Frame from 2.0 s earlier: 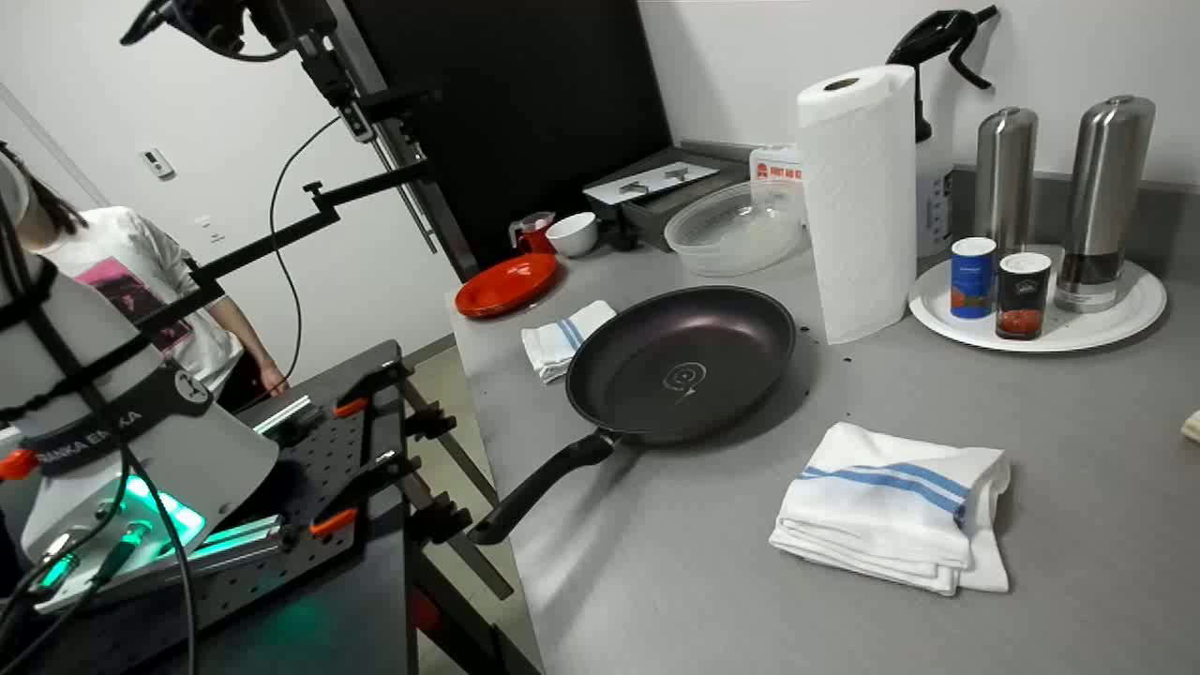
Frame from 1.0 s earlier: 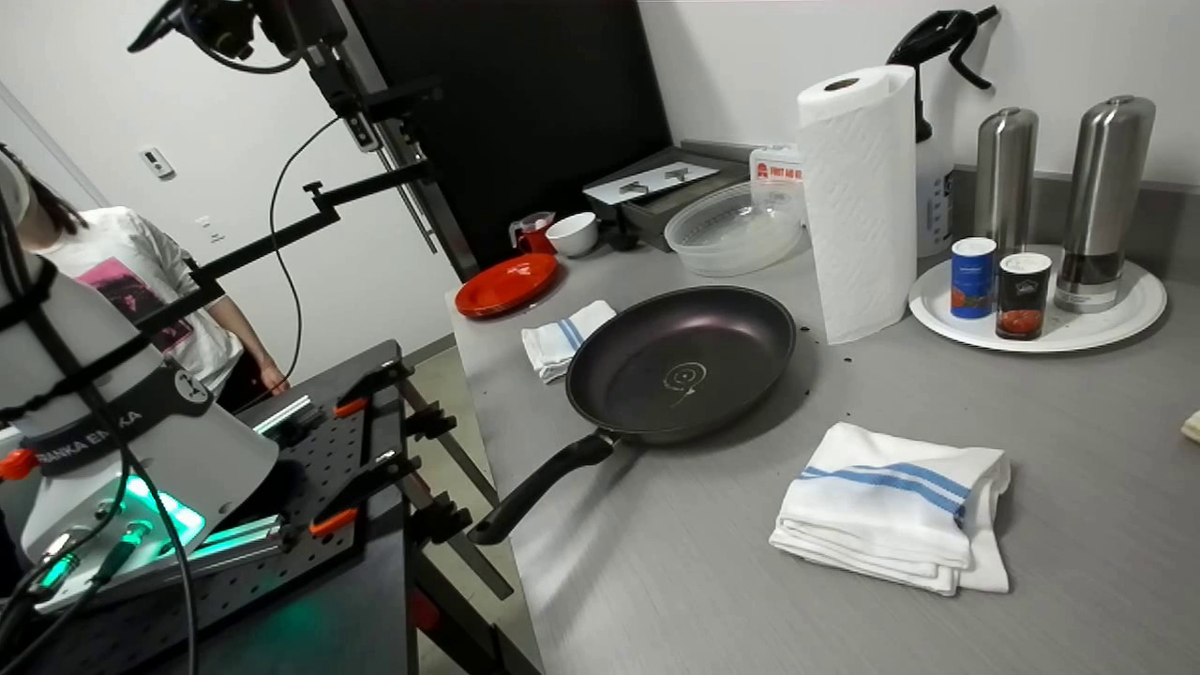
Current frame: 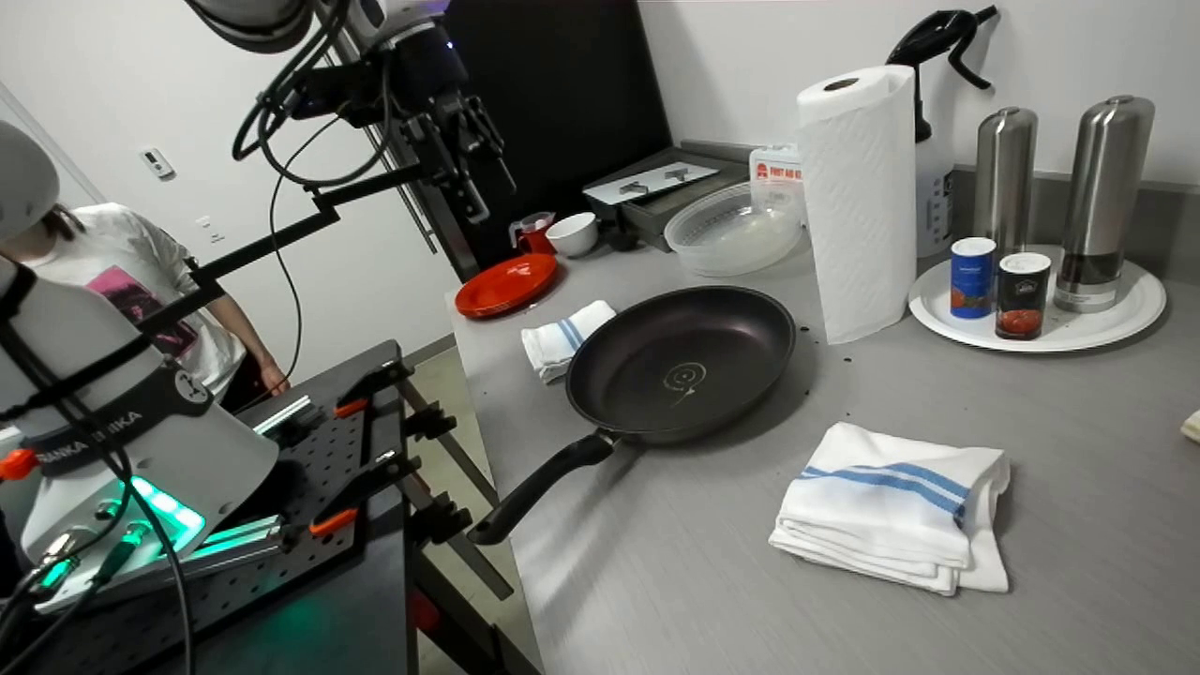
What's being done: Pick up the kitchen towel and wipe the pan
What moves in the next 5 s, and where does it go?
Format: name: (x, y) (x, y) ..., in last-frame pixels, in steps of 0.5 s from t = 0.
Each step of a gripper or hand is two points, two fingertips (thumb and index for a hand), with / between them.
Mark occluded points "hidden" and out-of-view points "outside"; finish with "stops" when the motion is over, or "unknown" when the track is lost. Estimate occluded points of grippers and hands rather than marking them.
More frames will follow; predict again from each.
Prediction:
gripper: (487, 217)/(511, 194) (559, 257)/(591, 224) (654, 267)/(685, 229) (694, 290)/(727, 248) (704, 294)/(720, 250) (705, 311)/(714, 262) (704, 311)/(712, 262) (695, 319)/(703, 271) (726, 353)/(734, 300) (794, 415)/(797, 349) (835, 452)/(835, 379)

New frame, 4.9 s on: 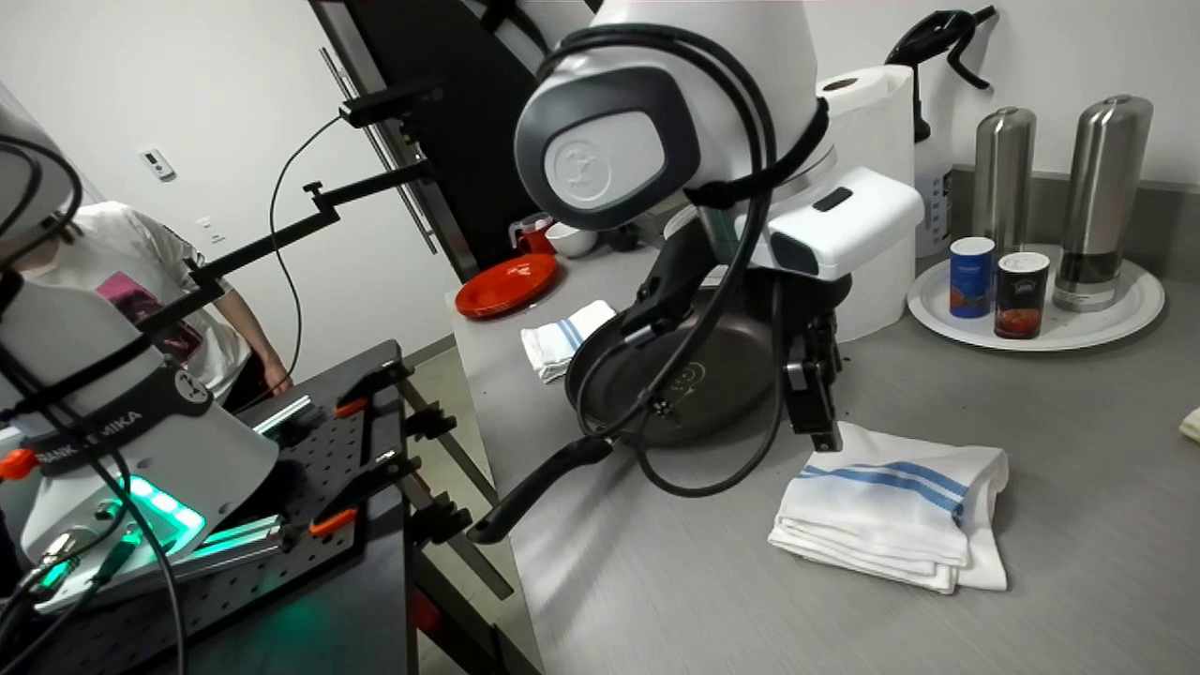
white folded towel with blue stripes: (894, 506) (894, 506) (894, 506) (894, 506) (894, 506) (898, 504) (901, 502) (934, 471) (952, 373) (874, 303) (761, 296)
gripper: (831, 448)/(831, 375) (855, 478)/(853, 403) (872, 501)/(868, 425) (876, 521)/(872, 445) (882, 528)/(878, 460) (890, 509)/(888, 485) (891, 503)/(891, 491) (922, 470)/(921, 458) (964, 357)/(961, 346) (864, 289)/(862, 281) (756, 283)/(754, 276)

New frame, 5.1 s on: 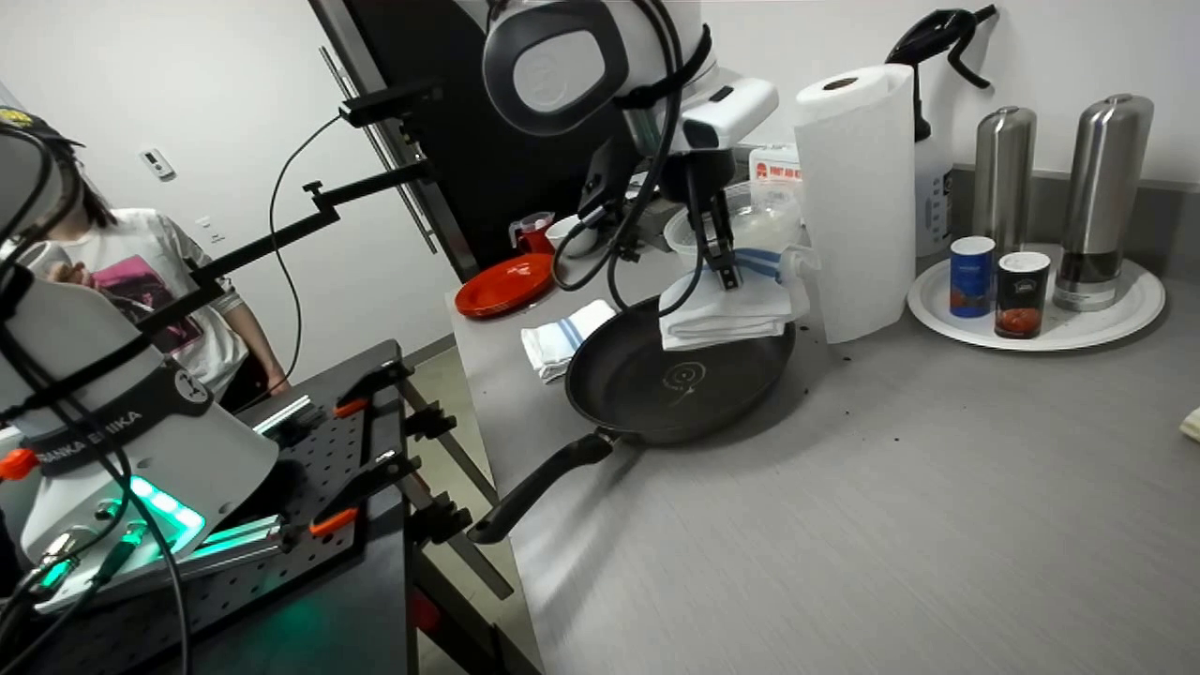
white folded towel with blue stripes: (733, 298) (665, 314) (623, 317) (608, 314) (612, 324) (616, 331) (620, 338) (623, 343) (626, 353) (641, 364) (673, 370)
human hand on the left: (56, 266)/(81, 266) (97, 254)/(116, 252) (114, 249)/(133, 247) (129, 258)/(145, 254) (145, 275)/(161, 271) (156, 284)/(171, 279) (165, 290)/(180, 284) (171, 296)/(186, 288) (173, 309)/(193, 304) (171, 315)/(191, 312) (160, 315)/(180, 315)
gripper: (735, 288)/(734, 281) (666, 306)/(664, 301) (626, 305)/(624, 300) (611, 303)/(609, 298) (613, 311)/(611, 306) (627, 330)/(625, 324) (625, 337)/(624, 331) (626, 340)/(624, 333) (628, 351)/(626, 344) (638, 363)/(636, 357) (670, 364)/(667, 358)

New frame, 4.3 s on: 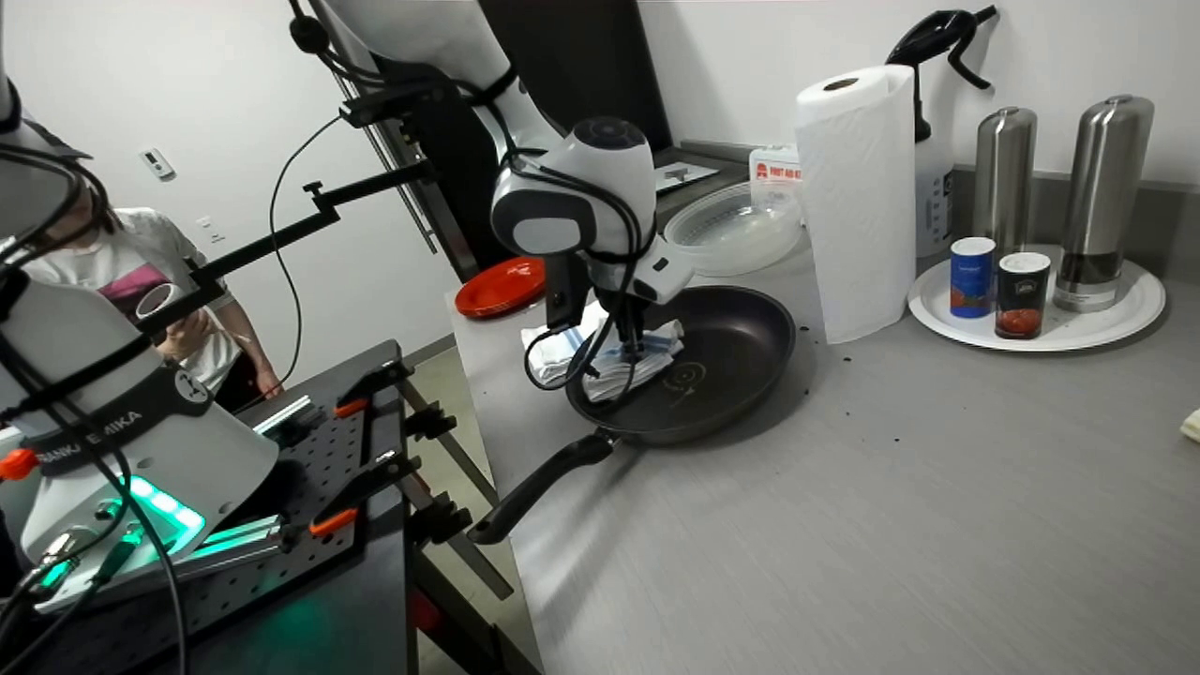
white folded towel with blue stripes: (630, 362) (662, 368) (694, 374) (723, 377) (739, 369) (756, 363) (756, 354) (748, 318) (762, 285) (787, 343) (811, 401)
human hand on the left: (174, 315)/(195, 311) (164, 315)/(184, 314) (153, 315)/(172, 317) (141, 313)/(159, 318) (123, 305)/(141, 312) (111, 298)/(129, 306) outside outside outside outside outside
gripper: (634, 363)/(633, 357) (656, 363)/(654, 357) (697, 372)/(695, 367) (722, 381)/(718, 375) (743, 371)/(740, 366) (762, 361)/(758, 357) (760, 358)/(756, 354) (749, 297)/(744, 294) (769, 264)/(763, 260) (810, 324)/(803, 317) (822, 391)/(817, 381)

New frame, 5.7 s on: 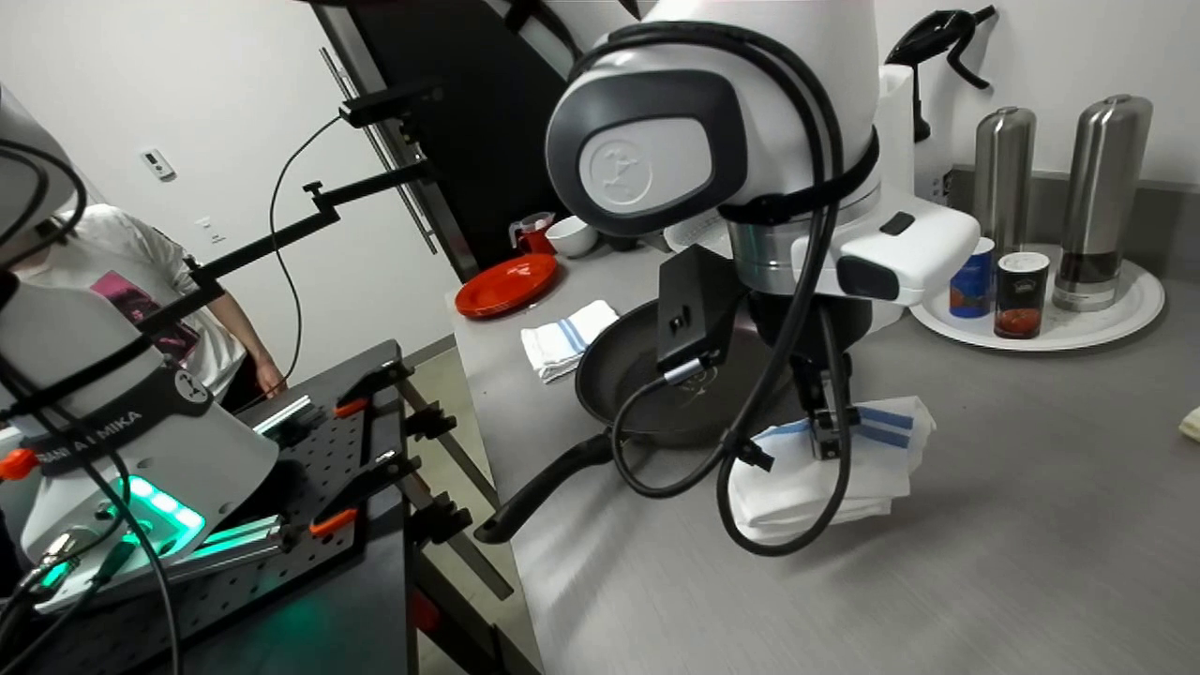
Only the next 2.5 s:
white folded towel with blue stripes: (832, 467) (840, 481) (847, 496) (851, 510) stops
gripper: (830, 458)/(825, 446) (837, 473)/(833, 462) (845, 488)/(833, 453) (851, 499)/(825, 425) (817, 419)/(788, 359) (739, 315)/(711, 274)

